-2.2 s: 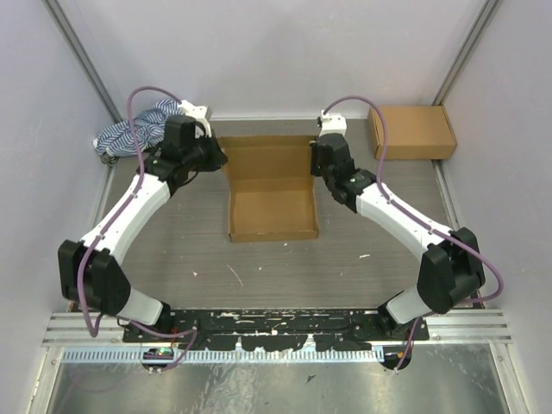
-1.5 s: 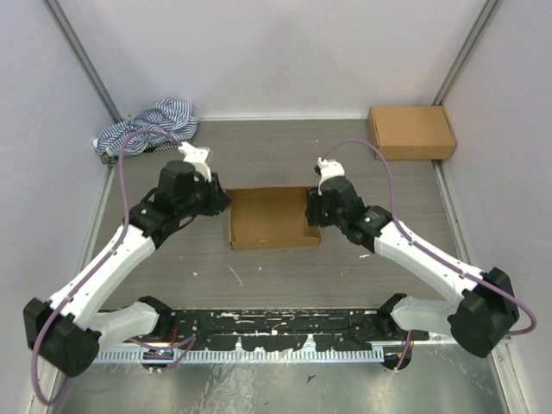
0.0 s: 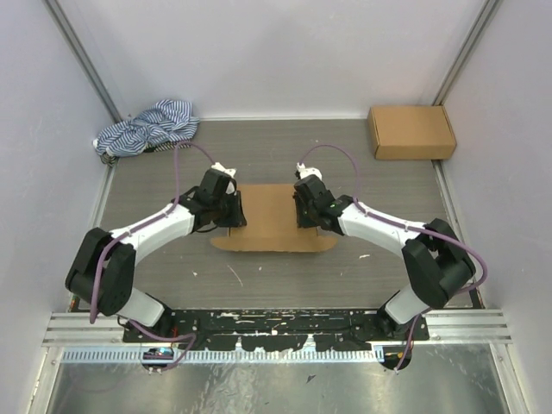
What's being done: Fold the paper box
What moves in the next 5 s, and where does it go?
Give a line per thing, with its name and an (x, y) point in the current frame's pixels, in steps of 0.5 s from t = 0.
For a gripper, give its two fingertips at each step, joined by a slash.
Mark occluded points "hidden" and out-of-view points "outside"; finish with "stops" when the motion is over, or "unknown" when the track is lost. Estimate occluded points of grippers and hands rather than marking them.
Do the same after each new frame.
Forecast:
brown cardboard box: (273, 219) (274, 210) stops
robot's left gripper: (241, 223)/(246, 223) (246, 211)/(250, 211) (232, 202)/(246, 203) (217, 232)/(241, 233) (222, 226)/(246, 227) (225, 228)/(248, 231) (232, 234)/(253, 237) (232, 234)/(253, 237) (230, 236)/(252, 238) (228, 241)/(249, 243) (226, 237)/(246, 239)
robot's right gripper: (298, 221)/(302, 220) (300, 210)/(304, 210) (296, 199)/(314, 197) (306, 237)/(334, 236) (306, 234)/(333, 233) (303, 235)/(331, 232) (295, 236)/(321, 232) (295, 240)/(321, 235) (293, 234)/(320, 231) (293, 238)/(319, 234) (293, 239)/(319, 235)

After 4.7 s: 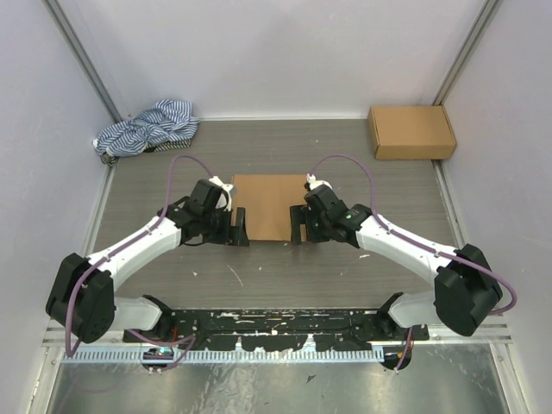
brown cardboard box: (273, 207) (273, 207) (273, 207) (271, 208) (268, 210) (267, 210) (267, 210) stops
robot's left gripper: (226, 241)/(248, 243) (226, 237)/(246, 239) (226, 237)/(245, 239) (224, 237)/(242, 240) (221, 241)/(239, 245) (219, 242)/(238, 245) (219, 243)/(237, 246) (218, 243)/(237, 247) (219, 244)/(237, 248) (219, 246)/(237, 249) (218, 249)/(237, 252)
robot's right gripper: (293, 239)/(319, 235) (292, 239)/(318, 235) (290, 239)/(316, 236) (289, 238)/(314, 235) (287, 239)/(312, 236) (286, 239)/(311, 236) stops

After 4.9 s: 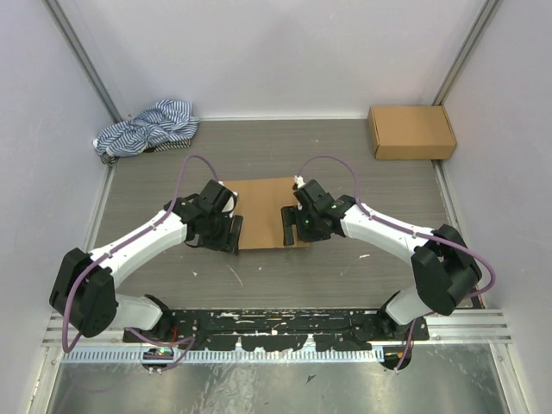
brown cardboard box: (265, 214) (265, 214) (264, 213) (264, 213) (265, 209) (265, 209) (266, 208) (263, 219) (259, 225) (254, 226) (253, 226)
robot's left gripper: (218, 249)/(237, 252) (215, 248)/(234, 252) (218, 250)/(236, 253) (218, 249)/(234, 252) (216, 242)/(232, 244) (222, 238)/(230, 238) (230, 243)/(230, 243) (230, 246)/(230, 246) (219, 236)/(219, 236) (212, 231)/(219, 231) (211, 231)/(218, 230)
robot's right gripper: (285, 243)/(308, 240) (284, 242)/(308, 239) (284, 242)/(308, 238) (287, 244)/(309, 241) (290, 237)/(313, 233) (285, 193)/(291, 191) (267, 159)/(267, 159) (267, 184)/(268, 184) (271, 201)/(272, 201) (293, 208)/(298, 207) (286, 237)/(286, 237)

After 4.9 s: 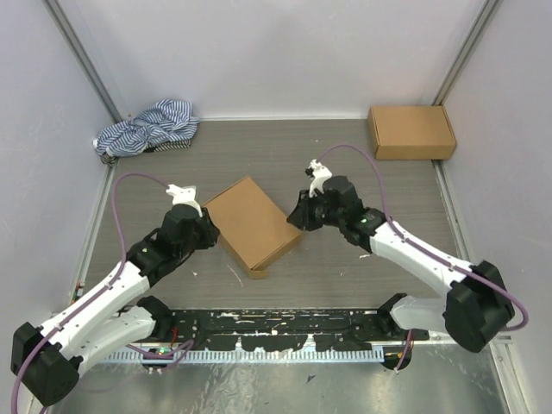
brown cardboard box: (253, 226) (253, 226) (243, 218) (236, 210) (230, 204) (240, 204) (270, 197) (270, 197) (269, 197) (270, 201) (272, 208)
robot's left gripper: (211, 230)/(218, 230) (211, 232)/(218, 231) (210, 235)/(217, 234) (200, 235)/(220, 233) (162, 179)/(179, 167) (189, 199)/(199, 191) (214, 201)/(226, 193) (207, 210)/(219, 202) (225, 188)/(234, 184) (235, 196)/(244, 192) (237, 194)/(246, 191)
robot's right gripper: (288, 219)/(291, 219) (287, 245)/(287, 245) (291, 232)/(291, 232) (289, 185)/(291, 186) (285, 218)/(285, 218) (284, 215)/(284, 215) (314, 186)/(325, 189) (311, 196)/(333, 201) (301, 201)/(318, 202) (303, 222)/(318, 221) (296, 242)/(311, 238)

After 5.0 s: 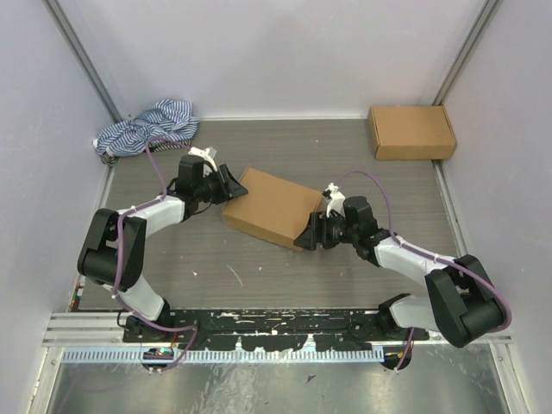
robot's left gripper: (237, 194)/(246, 190) (237, 195)/(247, 192) (239, 195)/(249, 192) (241, 195)/(250, 192) (239, 195)/(249, 192) (216, 180)/(231, 177) (217, 225)/(231, 220) (215, 235)/(230, 227) (214, 226)/(228, 216) (214, 222)/(224, 212) (216, 207)/(218, 205)
robot's right gripper: (295, 241)/(310, 238) (296, 231)/(315, 224) (284, 255)/(300, 245) (284, 261)/(291, 256) (285, 261)/(287, 260) (289, 247)/(290, 247) (295, 234)/(295, 235) (294, 228)/(295, 229) stops

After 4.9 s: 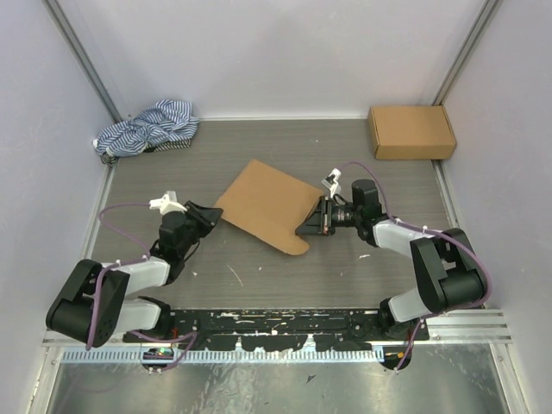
brown cardboard box: (267, 206) (261, 210) (259, 219) (257, 207) (255, 195) stops
robot's left gripper: (216, 212)/(220, 208) (208, 209)/(209, 208) (207, 221)/(207, 221) (209, 228)/(209, 228) (217, 220)/(217, 220) (208, 223)/(219, 219) (194, 220)/(215, 216) (198, 220)/(220, 217) (204, 218)/(225, 215) (210, 222)/(230, 220) (212, 220)/(230, 218)
robot's right gripper: (296, 230)/(297, 231) (306, 214)/(308, 215) (312, 220)/(315, 221) (304, 216)/(307, 217) (296, 187)/(299, 188) (299, 184)/(313, 187) (296, 196)/(315, 196) (289, 210)/(309, 208) (283, 214)/(304, 210) (280, 219)/(300, 214) (279, 220)/(300, 216)

